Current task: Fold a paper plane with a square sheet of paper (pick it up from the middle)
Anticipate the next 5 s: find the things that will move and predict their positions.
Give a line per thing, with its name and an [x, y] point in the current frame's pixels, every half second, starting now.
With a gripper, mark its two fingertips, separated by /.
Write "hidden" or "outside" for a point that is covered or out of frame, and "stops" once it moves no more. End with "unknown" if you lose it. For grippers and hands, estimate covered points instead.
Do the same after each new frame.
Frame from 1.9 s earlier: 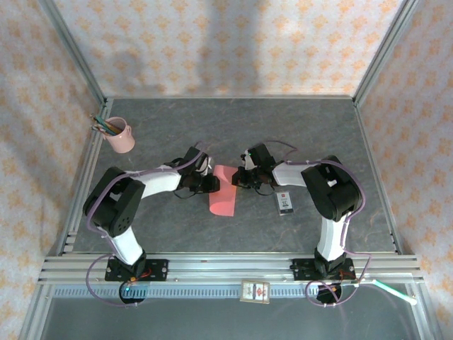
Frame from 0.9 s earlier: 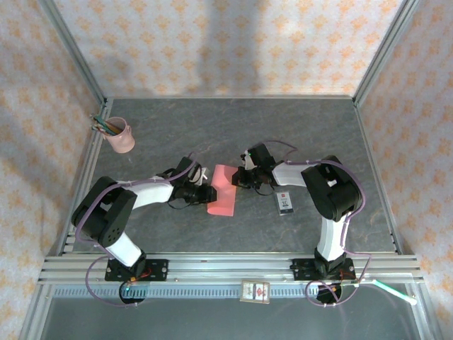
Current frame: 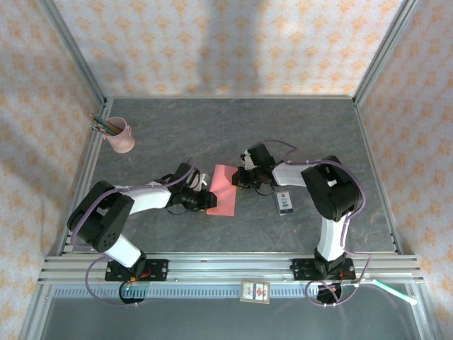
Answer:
robot's left gripper: [211, 206]/[217, 205] [214, 187]/[220, 185] [219, 175]/[224, 173] [217, 173]/[223, 171] [218, 169]/[223, 168] [214, 167]/[219, 165] [215, 191]/[221, 189] [212, 193]/[218, 191] [211, 201]/[216, 199] stops

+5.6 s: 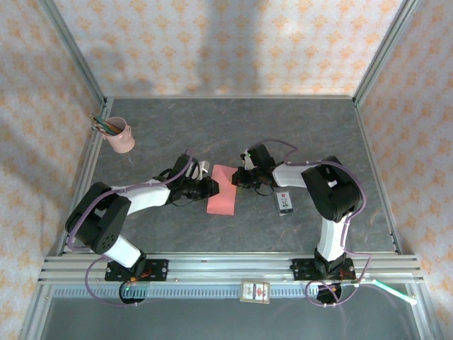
robot's left gripper: [217, 191]/[220, 190] [216, 194]/[219, 193] [212, 197]/[214, 196] [213, 194]/[216, 193] [212, 200]/[214, 199] [211, 201]/[212, 201] [212, 203]/[213, 202] [219, 196]/[222, 195] [218, 198]/[221, 197] [218, 199]/[220, 198] [217, 203]/[219, 202]
robot's right gripper: [234, 183]/[234, 183] [234, 183]/[234, 183] [234, 183]/[234, 183] [234, 183]/[234, 183] [234, 183]/[234, 183] [233, 182]/[234, 182] [237, 180]/[240, 181] [239, 183]/[240, 183] [239, 183]/[240, 183] [238, 180]/[242, 181] [226, 177]/[231, 178]

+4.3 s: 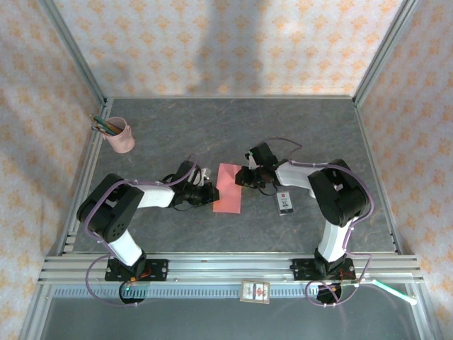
robot's right gripper: [237, 182]/[241, 182] [235, 174]/[240, 175] [216, 185]/[219, 185] [212, 188]/[213, 188] [212, 186]/[212, 186] [213, 182]/[213, 182] [214, 183]/[214, 183] [214, 183]/[214, 183] [214, 182]/[214, 182] [214, 176]/[214, 176] [213, 173]/[213, 173]

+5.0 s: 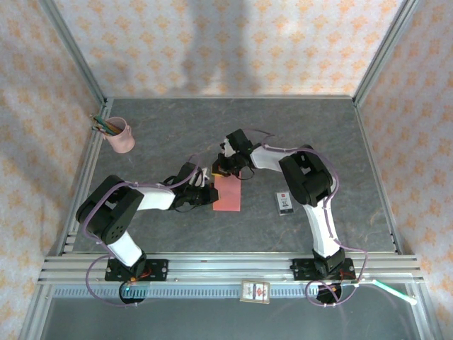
robot's left gripper: [217, 199]/[217, 198] [217, 199]/[218, 199] [218, 198]/[218, 198] [215, 194]/[219, 193] [207, 193]/[211, 192] [217, 192]/[218, 192] [217, 188]/[218, 188] [217, 187]/[217, 187] [215, 193]/[216, 193] [216, 203]/[216, 202] [217, 211]/[217, 211]
robot's right gripper: [213, 173]/[213, 173] [214, 165]/[214, 165] [225, 148]/[225, 148] [221, 168]/[221, 168] [214, 177]/[214, 177] stops

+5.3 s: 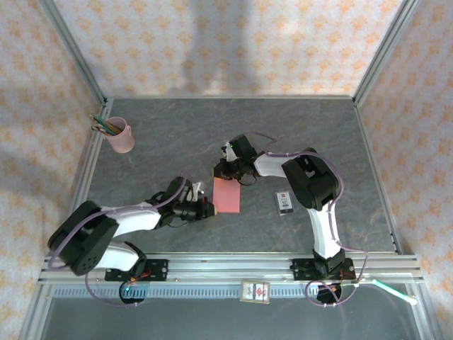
robot's left gripper: [216, 212]/[217, 212] [216, 187]/[216, 187] [221, 185]/[221, 185] stops
robot's right gripper: [214, 176]/[214, 176] [220, 164]/[223, 165] [235, 193]/[243, 194] [231, 205]/[240, 207] [230, 205]/[238, 207] [230, 205]/[238, 207] [230, 206]/[238, 208] [230, 206]/[239, 207] [230, 205]/[239, 207] [230, 205]/[237, 207] [231, 199]/[237, 201]

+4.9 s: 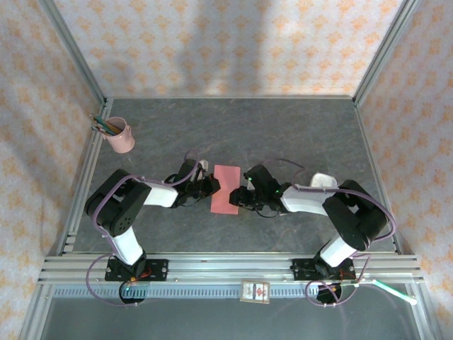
pink paper sheet: [226, 190] [226, 190] [226, 190] [225, 191] [225, 192] [224, 192] [224, 194] [228, 198] [232, 202] stops
robot's left gripper: [219, 186]/[220, 186] [219, 186]/[220, 186] [220, 185]/[221, 185] [215, 189]/[226, 191] [221, 203]/[235, 214] [228, 202]/[235, 208] [233, 204]/[234, 205] [237, 207]/[237, 207] [238, 211]/[238, 211] [235, 209]/[235, 210] [230, 203]/[231, 204]
robot's right gripper: [230, 201]/[237, 203] [231, 191]/[234, 192] [233, 189]/[233, 189] [232, 190]/[232, 190] [232, 191]/[232, 191] [232, 191]/[232, 191] [232, 192]/[232, 192] [238, 181]/[243, 185] [235, 178]/[240, 181] [235, 183]/[240, 185] [236, 183]/[240, 184]

